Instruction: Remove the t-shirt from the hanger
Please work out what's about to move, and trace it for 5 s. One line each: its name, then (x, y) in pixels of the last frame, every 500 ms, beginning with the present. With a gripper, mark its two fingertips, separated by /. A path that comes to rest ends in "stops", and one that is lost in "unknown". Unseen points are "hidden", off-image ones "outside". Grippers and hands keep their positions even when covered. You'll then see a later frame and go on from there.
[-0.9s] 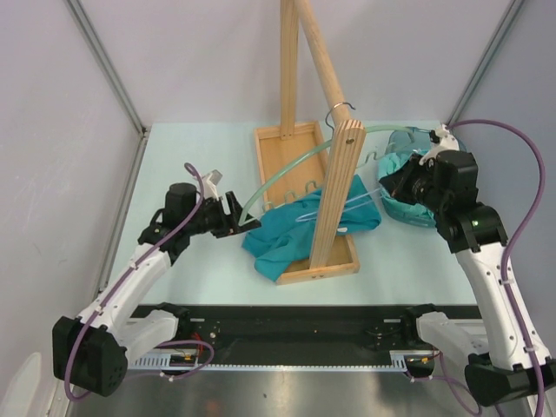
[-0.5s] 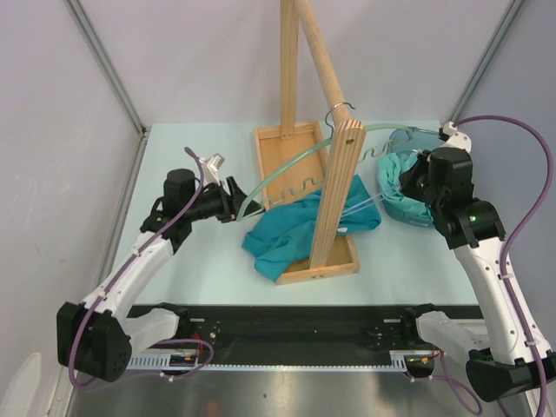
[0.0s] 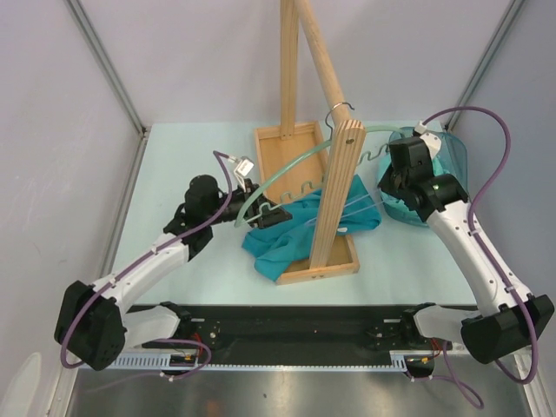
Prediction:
light blue wire hanger: (353, 202) (346, 203) (346, 203) (347, 205) (342, 198) (297, 156) (277, 113) (290, 99) (291, 97) (308, 104) (307, 112)
robot's left gripper: (285, 210)/(292, 215) (296, 218)/(300, 228) (303, 222)/(309, 232) (314, 221)/(314, 221) (310, 217)/(310, 217) (255, 187)/(255, 187) (220, 154)/(220, 154) (235, 149)/(235, 149) (236, 145)/(236, 145) (241, 146)/(241, 146) (241, 161)/(247, 165)
robot's right gripper: (386, 182)/(386, 182) (381, 184)/(381, 184) (379, 185)/(380, 185) (376, 179)/(388, 186) (392, 191)/(419, 209) (401, 197)/(429, 215) (399, 201)/(428, 218) (382, 208)/(410, 223) (377, 210)/(405, 224) (369, 211)/(397, 224) (355, 218)/(380, 232)

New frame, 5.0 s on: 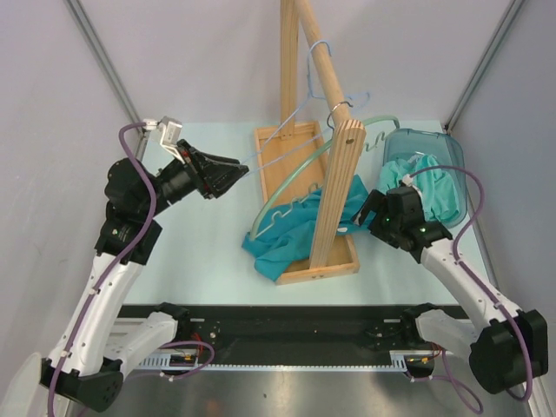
dark teal t-shirt: (310, 226) (310, 226) (310, 226) (312, 222) (393, 206) (438, 169) (470, 128) (441, 154) (427, 166) (426, 169) (431, 174)
light blue wire hanger: (307, 112) (322, 102) (300, 99) (318, 104) (312, 99) (313, 98) (313, 100) (309, 103) (313, 105) stops
green plastic hanger: (322, 170) (321, 169) (323, 171) (324, 168) (322, 161) (326, 158) (330, 157) (332, 154) (334, 157) (336, 158) (339, 159)
robot's left gripper: (239, 161)/(247, 166) (215, 195)/(236, 194) (222, 221)/(241, 217) (227, 222)/(246, 218) (231, 223)/(249, 219) (238, 224)/(254, 218) (244, 218)/(259, 212) (250, 222)/(265, 216) (263, 228)/(278, 225) (261, 227)/(276, 225) (268, 249)/(283, 250)
robot's right gripper: (353, 219)/(378, 233) (344, 218)/(363, 236) (340, 213)/(350, 223) (357, 188)/(357, 188) (451, 153)/(451, 153) (542, 61)/(542, 61) (553, 9)/(553, 9) (445, 138)/(445, 138) (406, 176)/(412, 184) (397, 178)/(420, 197) (363, 224)/(387, 239)

